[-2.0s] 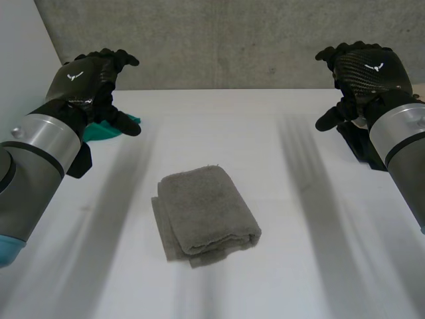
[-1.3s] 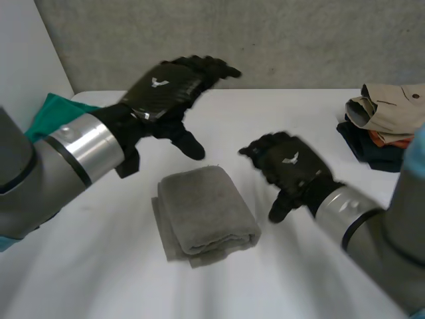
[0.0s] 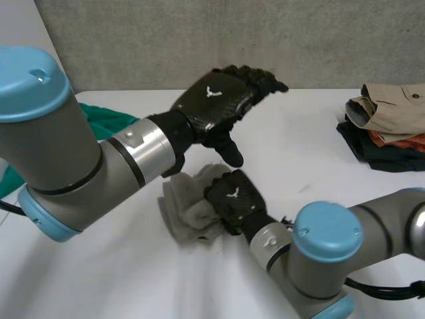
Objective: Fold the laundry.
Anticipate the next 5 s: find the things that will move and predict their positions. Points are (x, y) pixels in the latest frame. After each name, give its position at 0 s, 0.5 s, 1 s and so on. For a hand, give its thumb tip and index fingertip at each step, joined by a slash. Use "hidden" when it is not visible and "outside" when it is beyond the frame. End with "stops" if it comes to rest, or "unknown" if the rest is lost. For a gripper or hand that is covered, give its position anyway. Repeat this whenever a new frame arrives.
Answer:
grey towel: (201, 203) (329, 92) (387, 99) (398, 101) stops
green towel: (64, 134) (64, 134) (64, 134) (64, 134) (64, 134) (64, 134) (64, 134) (64, 134) (64, 134) (64, 134) (82, 141)
left robot hand: (239, 163)/(287, 89) (222, 139)/(264, 60) (224, 151)/(265, 76) (229, 147)/(272, 67) (96, 128)/(117, 68) (61, 129)/(75, 81) (59, 135)/(71, 95) (58, 139)/(68, 106) (58, 147)/(66, 104) (55, 153)/(61, 116) (78, 152)/(88, 115)
right robot hand: (229, 231)/(207, 194) (345, 88)/(339, 56) outside outside (305, 167)/(274, 107) (305, 178)/(275, 119) (306, 192)/(275, 135) (307, 204)/(275, 148) stops

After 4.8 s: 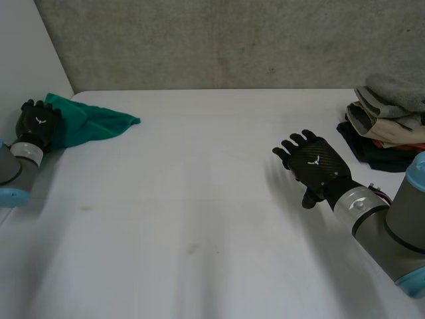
green towel: (64, 133) (110, 152) (157, 171) (194, 187) (194, 187) (193, 163) (192, 134) (201, 103) (210, 131) (212, 169) (218, 172)
left robot hand: (52, 145)/(59, 112) (117, 164)/(132, 121) (182, 182)/(206, 131) (220, 191)/(248, 135) (147, 158)/(169, 117) (120, 139)/(137, 108) (105, 123)/(118, 101) (118, 105)/(129, 81) (129, 148)/(137, 120) (112, 194)/(119, 159) (80, 154)/(88, 130)
right robot hand: (305, 205)/(274, 150) (312, 200)/(282, 144) (318, 194)/(290, 138) (309, 197)/(280, 143) (238, 232)/(199, 191) (266, 191)/(237, 158) (319, 132)/(304, 106) (328, 87)/(319, 58) (335, 121)/(327, 94) (351, 161)/(341, 137) (379, 150)/(362, 129)

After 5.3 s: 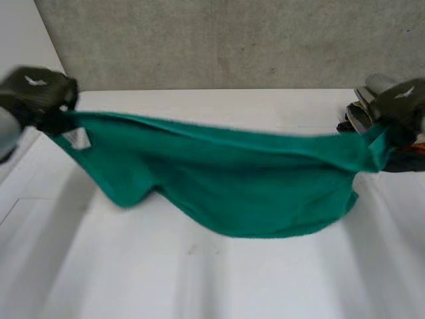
green towel: (222, 174) (194, 44) (218, 129) (229, 134) (231, 84) (232, 35) (230, 112) (229, 159) (227, 158) (226, 164) (232, 165)
left robot hand: (61, 130)/(70, 112) (61, 23)/(68, 12) (87, 109)/(91, 95) (89, 114)/(93, 99) (75, 65)/(79, 52) (61, 16)/(66, 4) (84, 102)/(89, 86) (98, 152)/(102, 135) (94, 150)/(97, 134) (80, 158)/(87, 140) (65, 163)/(78, 142)
right robot hand: (395, 144)/(375, 125) (378, 54)/(369, 28) (335, 167)/(310, 135) (338, 168)/(311, 137) (370, 93)/(354, 69) (403, 19)/(396, 1) (356, 134)/(335, 105) (328, 211)/(294, 176) (338, 210)/(301, 178) (368, 175)/(344, 150) (410, 138)/(397, 117)

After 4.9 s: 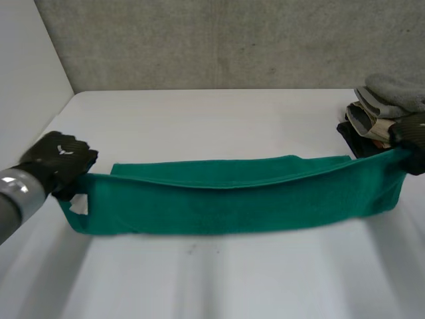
green towel: (232, 195) (229, 41) (222, 162) (226, 198) (224, 185) (224, 185) (253, 189) (270, 197) (234, 197) (234, 197) (228, 196)
left robot hand: (69, 197)/(84, 176) (50, 23)/(53, 8) (89, 188)/(100, 169) (80, 198)/(98, 176) (112, 165)/(127, 117) (116, 178)/(133, 125) (113, 182)/(130, 125) (110, 178)/(127, 117) (151, 177)/(173, 116) (193, 183)/(213, 129) (161, 190)/(172, 137)
right robot hand: (410, 170)/(395, 146) (411, 11)/(406, 0) (353, 180)/(341, 159) (381, 193)/(362, 168) (343, 159)/(328, 116) (347, 193)/(332, 154) (383, 184)/(369, 161) (335, 193)/(314, 170) (236, 237)/(203, 197) (294, 229)/(268, 182) (267, 212)/(248, 181)

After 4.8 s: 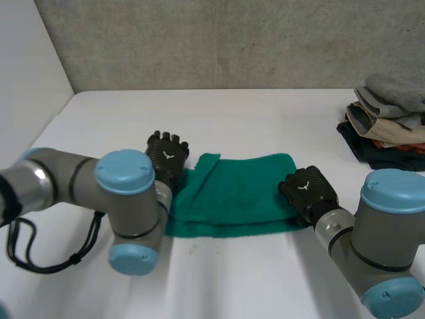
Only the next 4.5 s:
grey towel: (397, 102) (397, 102) (397, 102) (397, 102) (397, 102) (397, 102) (397, 102) (397, 102) (397, 108) (396, 114)
green towel: (234, 197) (219, 194) (215, 198) (211, 202) (209, 203) (208, 201) (224, 168) (332, 21) (413, 84) (407, 89)
left robot hand: (179, 189)/(186, 145) (135, 191)/(150, 125) (172, 197)/(186, 136) (197, 203)/(212, 146) (186, 205)/(210, 145) (217, 181)/(258, 115) (209, 166)/(248, 102) (199, 134)/(234, 64) (218, 154)/(257, 86) (233, 149)/(278, 76)
right robot hand: (301, 223)/(281, 189) (216, 196)/(198, 170) (233, 201)/(217, 158) (246, 207)/(230, 151) (241, 223)/(216, 168) (226, 248)/(195, 195) (238, 195)/(218, 160) (375, 15)/(361, 0) outside outside

